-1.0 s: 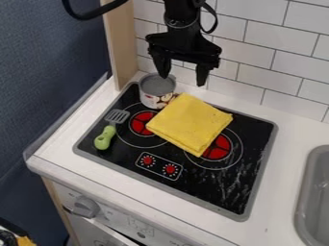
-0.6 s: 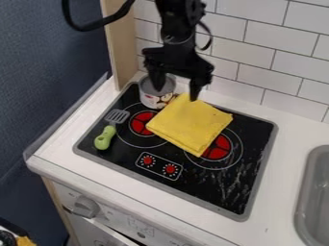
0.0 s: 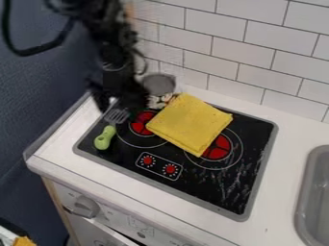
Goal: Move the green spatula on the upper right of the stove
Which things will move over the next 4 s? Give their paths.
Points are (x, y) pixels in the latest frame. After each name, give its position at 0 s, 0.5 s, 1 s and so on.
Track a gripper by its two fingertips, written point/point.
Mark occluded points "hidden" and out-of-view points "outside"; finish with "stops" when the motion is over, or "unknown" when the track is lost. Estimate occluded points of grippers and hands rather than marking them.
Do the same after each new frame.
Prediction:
spatula with green handle: (111, 129) (111, 129) (114, 130) (113, 126) (117, 109) (163, 108) (192, 118) (221, 128) (250, 138)
black robot gripper: (103, 111)/(134, 121) (96, 134)/(127, 144) (101, 142)/(123, 150) (104, 138)/(119, 144) (108, 121)/(125, 127) (153, 120)/(173, 128) (183, 129)/(203, 136) (212, 137)/(233, 145) (242, 146)/(263, 154)

